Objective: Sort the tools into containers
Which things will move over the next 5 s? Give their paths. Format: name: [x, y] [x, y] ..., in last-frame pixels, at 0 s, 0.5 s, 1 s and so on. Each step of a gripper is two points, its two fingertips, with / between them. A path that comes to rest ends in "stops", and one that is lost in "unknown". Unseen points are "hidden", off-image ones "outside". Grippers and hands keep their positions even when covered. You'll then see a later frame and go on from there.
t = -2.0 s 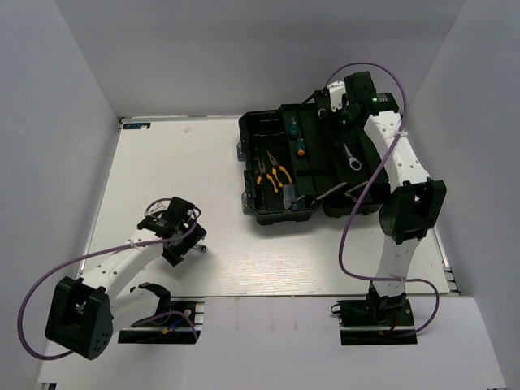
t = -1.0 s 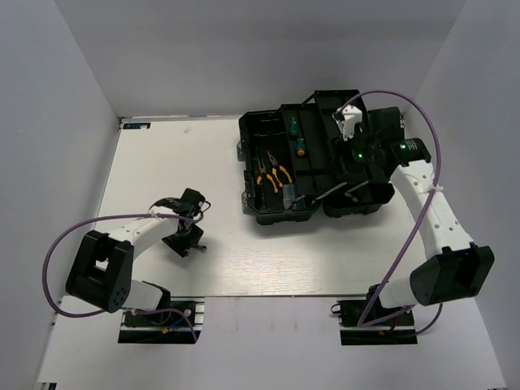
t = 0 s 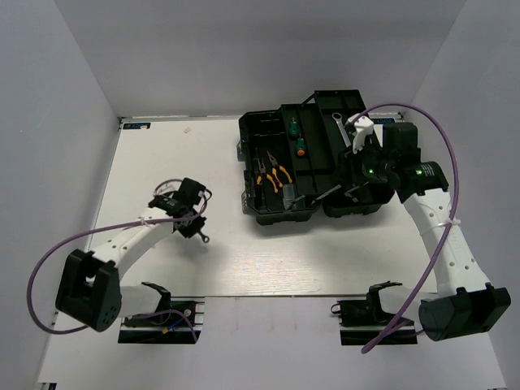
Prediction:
small silver wrench: [195, 226] [269, 138] [343, 124] [348, 134] [353, 143] stops
robot's left gripper: [196, 230]/[198, 228] [269, 153]/[272, 153] [342, 129]/[343, 129] [348, 136]/[350, 136] [344, 123]/[358, 123] [246, 137]/[265, 138] [222, 181]/[244, 182] [228, 183]/[249, 183] [237, 181]/[257, 182] [245, 184]/[264, 185] [245, 184]/[264, 184]
robot's right gripper: [331, 176]/[340, 170] [358, 162]/[358, 162] [379, 164]/[379, 164] [383, 167]/[383, 167] [386, 167]/[390, 167] [414, 159]/[435, 163] [388, 163]/[404, 166] [375, 154]/[387, 156] [375, 153]/[376, 154] [374, 157]/[379, 158] [372, 164]/[376, 164]

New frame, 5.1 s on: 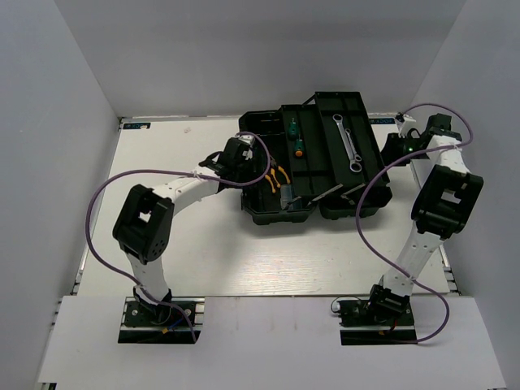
small silver wrench: [353, 145] [350, 146] [337, 147] [320, 146] [314, 147] [341, 151] [363, 156] [369, 157] [370, 157] [362, 157] [340, 156]
large silver wrench: [347, 143] [344, 145] [331, 145] [314, 144] [309, 146] [336, 150] [358, 154] [364, 154] [365, 154] [358, 153] [335, 153]
black toolbox: [314, 159] [315, 160] [315, 159] [313, 156] [310, 155] [322, 161] [333, 163] [334, 164] [334, 164] [330, 163] [321, 159]
robot's left gripper: [245, 183]/[265, 184] [245, 184]/[264, 185] [246, 185]/[264, 185] [245, 184]/[263, 184] [242, 173]/[263, 171] [239, 165]/[250, 164] [243, 170]/[257, 169] [253, 159]/[268, 159] [256, 166]/[271, 166] [259, 170]/[272, 170] [260, 175]/[270, 175]
robot's right gripper: [372, 164]/[376, 164] [375, 167]/[379, 167] [378, 151]/[382, 150] [328, 126]/[331, 123] [299, 147]/[299, 147] [307, 137]/[324, 121] [391, 129]/[418, 125] [396, 164]/[418, 166] [391, 174]/[399, 175] [392, 175]/[397, 175] [378, 135]/[383, 134]

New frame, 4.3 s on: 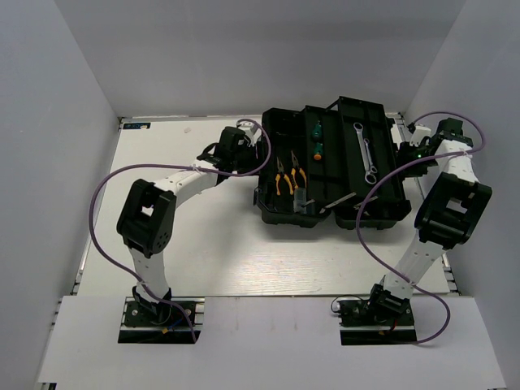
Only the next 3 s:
small silver wrench: [370, 157] [347, 156] [324, 155] [313, 154] hidden hidden hidden
large silver wrench: [365, 154] [342, 153] [319, 152] [307, 152] hidden hidden hidden
black toolbox: [333, 164] [324, 160] [315, 156] [307, 156] [297, 163] stops
robot's left gripper: [258, 170]/[272, 170] [260, 174]/[271, 175] [260, 176]/[270, 176] [259, 176]/[269, 176] [244, 159]/[260, 157] [221, 170]/[221, 170] [201, 176]/[226, 180]
robot's right gripper: [391, 175]/[396, 176] [391, 150]/[396, 149] [347, 125]/[352, 122] [287, 134]/[290, 131] [268, 159]/[276, 148] [292, 134]/[292, 134] [360, 167]/[387, 155]

